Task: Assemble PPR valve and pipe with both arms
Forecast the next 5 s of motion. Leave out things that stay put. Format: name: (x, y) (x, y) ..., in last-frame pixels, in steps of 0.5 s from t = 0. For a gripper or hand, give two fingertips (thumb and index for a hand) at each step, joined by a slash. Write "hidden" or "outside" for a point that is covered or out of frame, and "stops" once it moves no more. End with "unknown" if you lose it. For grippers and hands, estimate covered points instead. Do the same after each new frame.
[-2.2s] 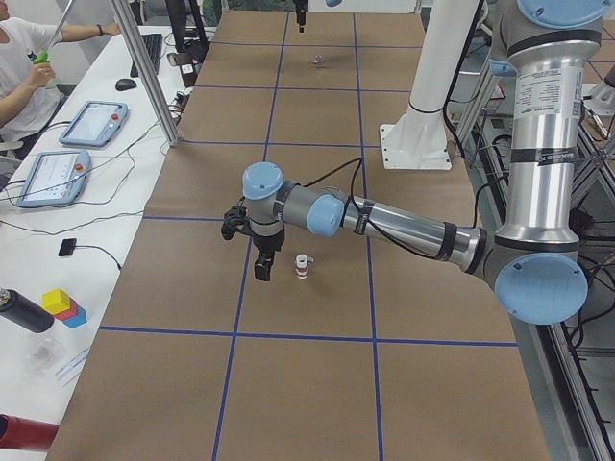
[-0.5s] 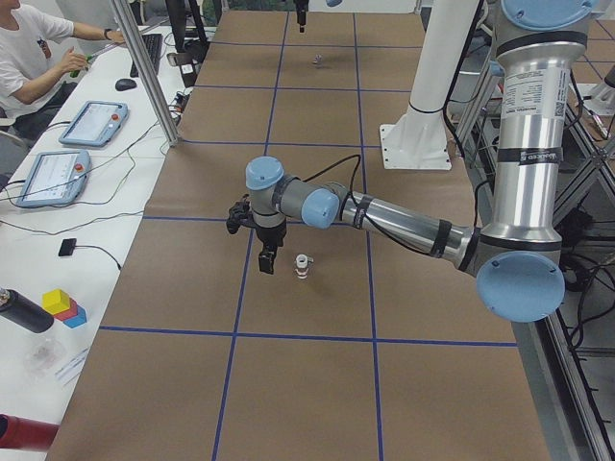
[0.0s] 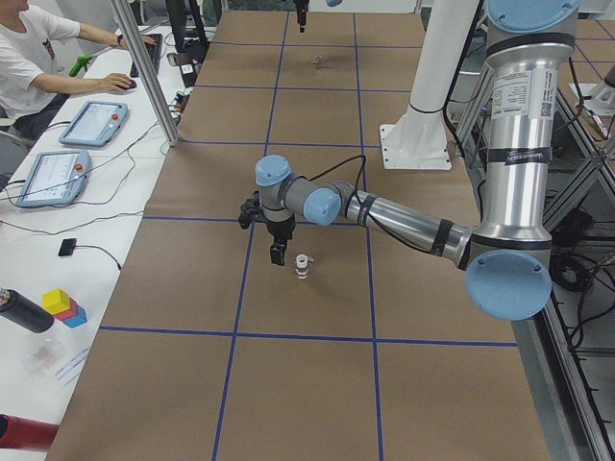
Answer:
white PPR valve: (303, 266) (303, 266) (303, 266) (303, 266) (303, 265) (303, 262) (303, 258) (298, 218) (292, 166) (285, 150) (278, 140)
hand on the right: (143, 46)/(156, 42) (143, 46)/(155, 43) (142, 47)/(154, 43) (139, 51)/(150, 47) (130, 62)/(137, 59) (130, 62)/(138, 59) (131, 62)/(138, 59) (130, 61)/(138, 59) (130, 61)/(137, 59) (114, 65)/(121, 63) (95, 70)/(101, 69)
robot's left gripper: (281, 264)/(289, 240) (293, 269)/(300, 245) (298, 271)/(306, 248) (298, 273)/(306, 250) (299, 273)/(306, 252) (298, 268)/(303, 253) (298, 262)/(301, 253) (291, 227)/(292, 218) (289, 165)/(289, 158) (279, 134)/(278, 128) (273, 126)/(271, 121)

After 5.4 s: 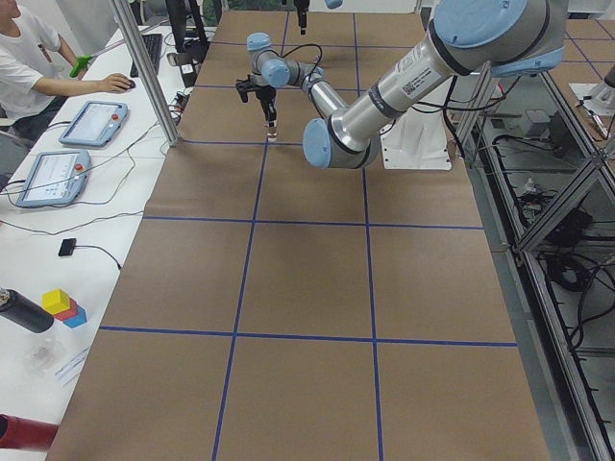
robot's left gripper: (272, 126)/(269, 121) (272, 130)/(269, 125) (272, 131)/(269, 126) (273, 131)/(270, 126) (275, 131)/(273, 126) (275, 132)/(271, 122) (275, 129)/(271, 117) (273, 143)/(269, 128) (270, 151)/(267, 136) stops
robot's right gripper: (303, 35)/(301, 26) (303, 35)/(301, 27) (303, 35)/(301, 27) (303, 35)/(301, 27) (303, 35)/(301, 27) (302, 35)/(300, 27) (302, 36)/(301, 28) (311, 46)/(310, 39) (318, 57)/(317, 49) (320, 63)/(319, 54) (320, 63)/(319, 56)

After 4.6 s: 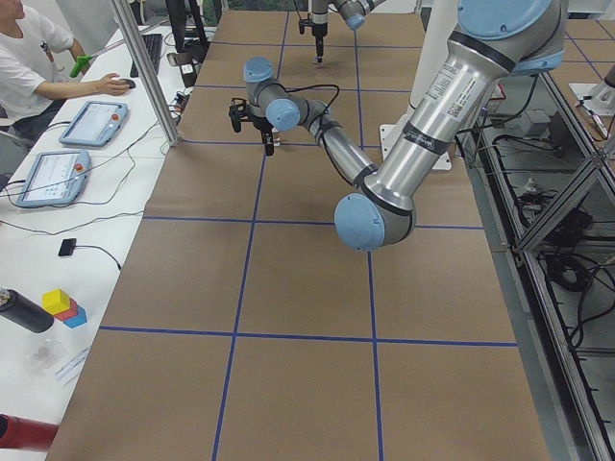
small metal pipe fitting: (318, 61) (318, 61) (318, 61) (318, 61) (307, 69) (292, 80) (278, 91) (271, 101) (267, 111) (269, 114) (271, 118)
hand on the left: (119, 75)/(131, 82) (119, 75)/(131, 82) (119, 75)/(131, 82) (118, 76)/(129, 83) (117, 76)/(128, 84) (117, 76)/(126, 84) (116, 77)/(124, 84) (115, 77)/(124, 84) (114, 77)/(122, 83) (110, 74)/(118, 81) (107, 72)/(113, 78)
robot's left gripper: (270, 155)/(267, 140) (269, 155)/(266, 140) (269, 156)/(266, 141) (269, 157)/(266, 142) (265, 164)/(262, 149) (258, 198)/(259, 182) (260, 225)/(264, 207) (261, 230)/(265, 207) (263, 234)/(267, 211) (267, 237)/(272, 214) (267, 237)/(272, 213)
robot's right gripper: (320, 63)/(319, 55) (320, 63)/(319, 56) (320, 63)/(319, 57) (319, 62)/(319, 60) (313, 64)/(312, 62) (292, 71)/(293, 69) (278, 89)/(279, 86) (269, 106)/(271, 103) (269, 114)/(270, 111) (271, 117)/(273, 114) (271, 118)/(273, 115)

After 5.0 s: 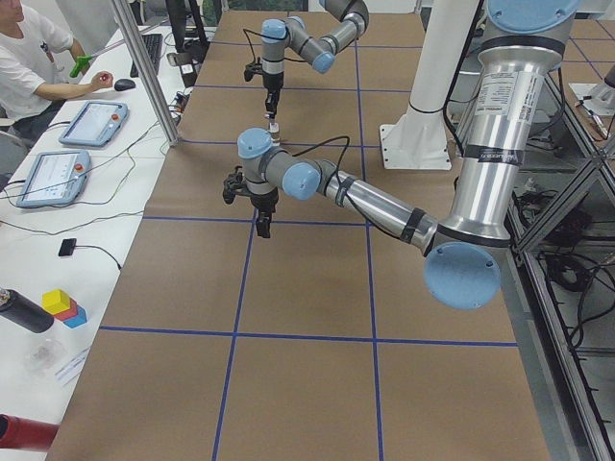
robot's right gripper: (271, 118)/(273, 115) (272, 120)/(273, 116) (272, 120)/(274, 117) (272, 120)/(274, 116) (272, 119)/(274, 116) (273, 120)/(274, 116) (273, 121)/(274, 117) (273, 122)/(275, 118) (273, 123)/(276, 115) (272, 122)/(275, 114) (274, 98)/(280, 88)

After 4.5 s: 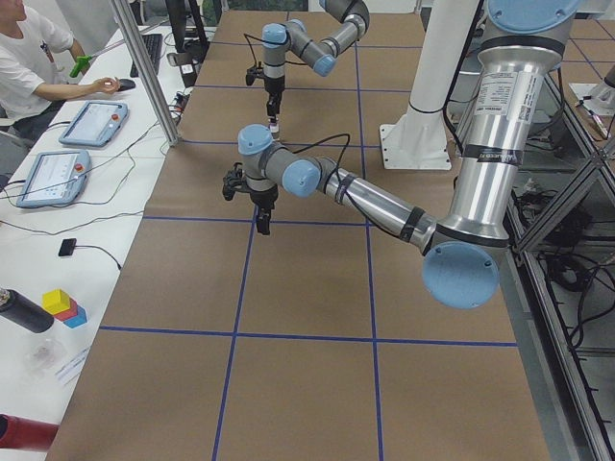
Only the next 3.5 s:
robot's left gripper: (266, 233)/(271, 210) (264, 232)/(269, 208) (259, 236)/(265, 212) (261, 247)/(268, 222) (261, 266)/(270, 240) (268, 285)/(277, 257) (268, 288)/(279, 261) (266, 282)/(278, 255)
robot's right gripper: (272, 122)/(276, 114) (274, 99)/(279, 89) (280, 70)/(283, 60) (285, 41)/(285, 31) (294, 24)/(293, 17) stops

